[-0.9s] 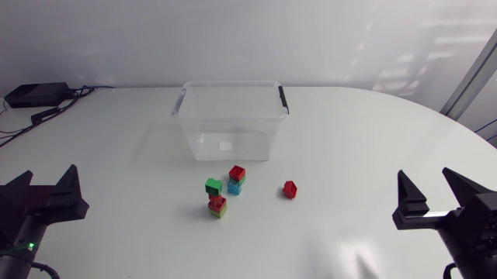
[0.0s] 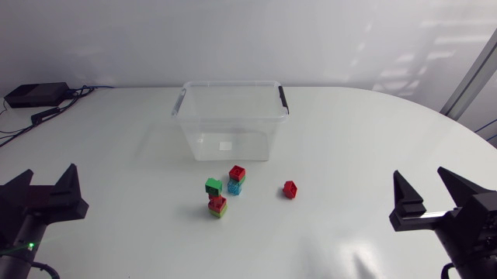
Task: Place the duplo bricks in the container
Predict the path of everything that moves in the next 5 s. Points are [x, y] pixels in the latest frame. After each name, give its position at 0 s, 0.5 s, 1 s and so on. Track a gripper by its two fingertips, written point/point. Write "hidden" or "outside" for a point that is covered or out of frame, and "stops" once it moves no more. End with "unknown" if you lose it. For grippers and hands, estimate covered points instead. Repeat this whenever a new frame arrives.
green duplo brick: [214, 186] [214, 186] [214, 186] [214, 186] [214, 186] [214, 186] hidden hidden hidden [211, 130] [210, 131]
robot's left gripper: [37, 174]/[83, 169] [50, 153]/[94, 152] [139, 149]/[170, 158] [194, 176]/[223, 192] [193, 179]/[223, 194] [197, 186]/[220, 198] [204, 191]/[216, 197] [193, 90]/[207, 92] [206, 84]/[218, 86] [198, 83]/[223, 86] [172, 101]/[196, 122]
robot's right gripper: [392, 173]/[439, 170] [390, 169]/[436, 166] [377, 162]/[418, 160] [369, 165]/[408, 166] [369, 163]/[408, 163] [369, 163]/[407, 164] [368, 166]/[406, 167] [360, 164]/[398, 164] [323, 165]/[354, 164] [292, 202]/[313, 183] [283, 207]/[297, 187]

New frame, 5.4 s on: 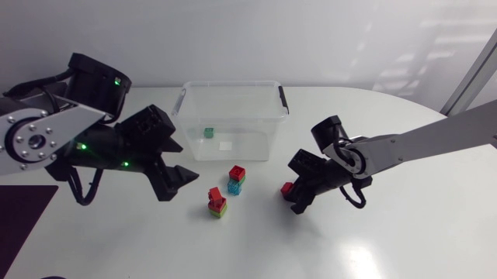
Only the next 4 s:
red duplo brick: [288, 190] [297, 164] [280, 118] [268, 111] [256, 100] [246, 109] [241, 137] [239, 136] [236, 135]
red duplo brick: [215, 196] [215, 196] [215, 196] [240, 195] [274, 191] [302, 185] stops
red duplo brick: [217, 205] [217, 205] [217, 205] [223, 204] [226, 203] stops
lime green duplo brick: [218, 210] [218, 210] [218, 210] [224, 210] [228, 209] stops
robot's left gripper: [182, 154]/[198, 183] [196, 179]/[206, 212] [207, 189]/[215, 221] [216, 204]/[220, 218] [213, 199]/[216, 206] [209, 188]/[215, 202] [220, 199]/[226, 218] [224, 204]/[229, 219] [226, 205]/[230, 215]
robot's right gripper: [286, 200]/[291, 192] [294, 176]/[300, 167] [274, 130]/[283, 121] [262, 119]/[271, 111] [256, 116]/[264, 109] [242, 105]/[252, 97] [260, 101]/[284, 85] [295, 159]/[321, 141] [298, 184]/[323, 169]

